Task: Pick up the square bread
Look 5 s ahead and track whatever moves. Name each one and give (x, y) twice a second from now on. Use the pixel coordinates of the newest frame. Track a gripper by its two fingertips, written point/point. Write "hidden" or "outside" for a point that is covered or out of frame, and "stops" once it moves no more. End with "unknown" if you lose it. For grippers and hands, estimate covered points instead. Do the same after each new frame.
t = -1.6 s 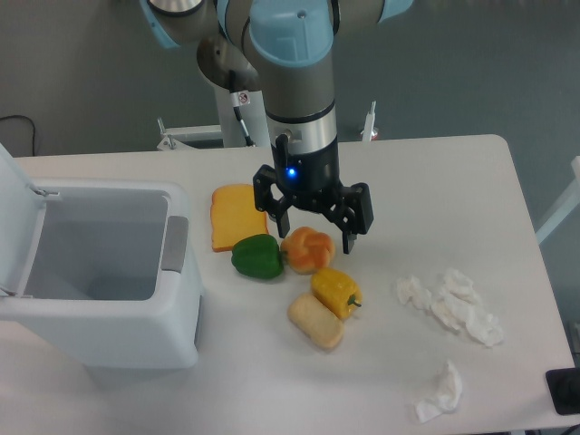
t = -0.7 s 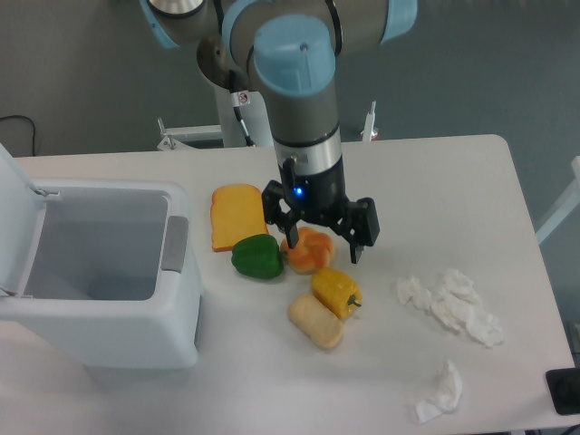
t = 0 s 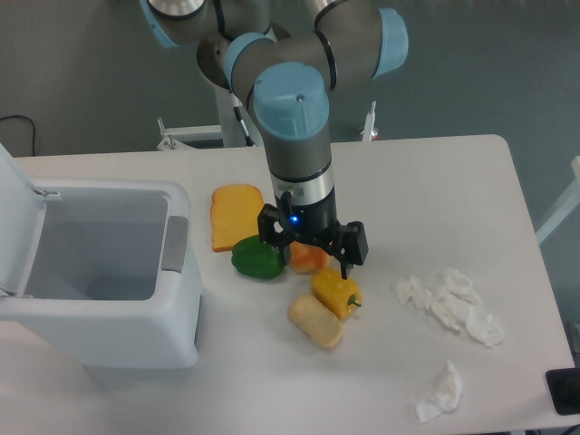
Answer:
gripper: (343, 274)/(288, 261) (344, 291)/(291, 277) (338, 299)/(286, 286) (341, 307)/(288, 306) (342, 316)/(290, 322) (338, 313)/(289, 321) (340, 315)/(292, 324) (346, 317)/(299, 326) (346, 316)/(299, 327) (347, 319)/(301, 334) (353, 316)/(306, 331)

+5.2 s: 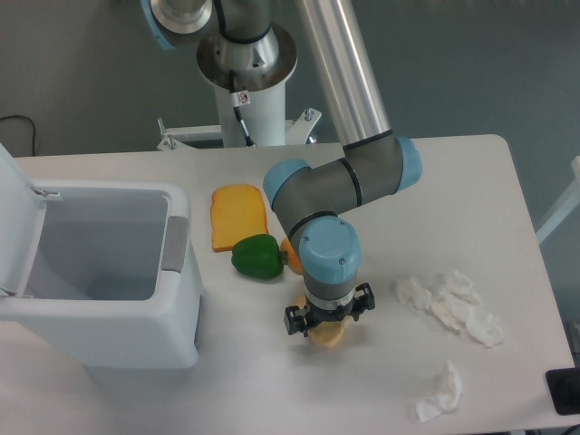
pale square bread piece: (320, 322) (319, 322) (318, 322) (314, 323) (309, 324) stops
gripper: (353, 316)/(307, 331) (352, 317)/(306, 333) (348, 320)/(302, 336) (342, 323)/(296, 339) (333, 326)/(287, 342) (329, 326)/(283, 342) (334, 324)/(288, 340) (340, 324)/(294, 341) stops

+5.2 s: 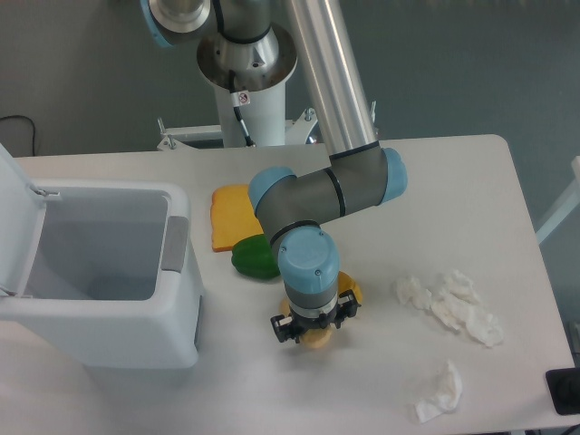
pale square bread piece: (307, 323) (307, 324) (310, 325) (316, 327) (325, 319) (335, 304) (346, 288) (355, 276) stops
gripper: (335, 324)/(297, 338) (331, 327)/(304, 337) (329, 329)/(307, 337) (333, 329)/(310, 335) (349, 327)/(321, 331) (351, 318)/(322, 313) (360, 294)/(333, 286) (373, 279)/(346, 271) (374, 277)/(347, 269) (372, 278)/(345, 270) (369, 280)/(342, 271)

